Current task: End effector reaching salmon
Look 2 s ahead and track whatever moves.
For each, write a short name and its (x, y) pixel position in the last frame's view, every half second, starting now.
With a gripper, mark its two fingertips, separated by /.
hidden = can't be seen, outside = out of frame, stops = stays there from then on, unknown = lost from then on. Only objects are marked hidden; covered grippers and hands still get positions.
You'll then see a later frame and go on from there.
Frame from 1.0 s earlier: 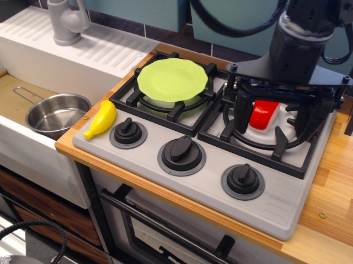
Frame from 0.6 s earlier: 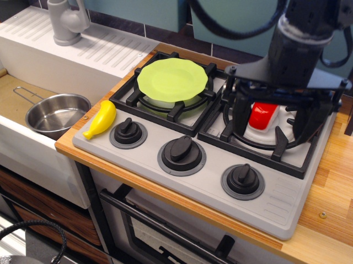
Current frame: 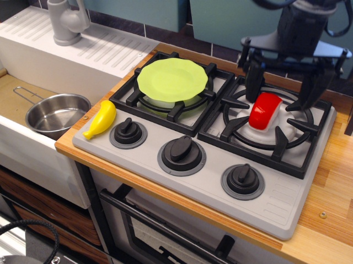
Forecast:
black robot gripper: (252, 102)/(304, 109) (256, 87)/(306, 94) (249, 84)/(298, 92) (248, 87)/(295, 97) (248, 87)/(293, 99)

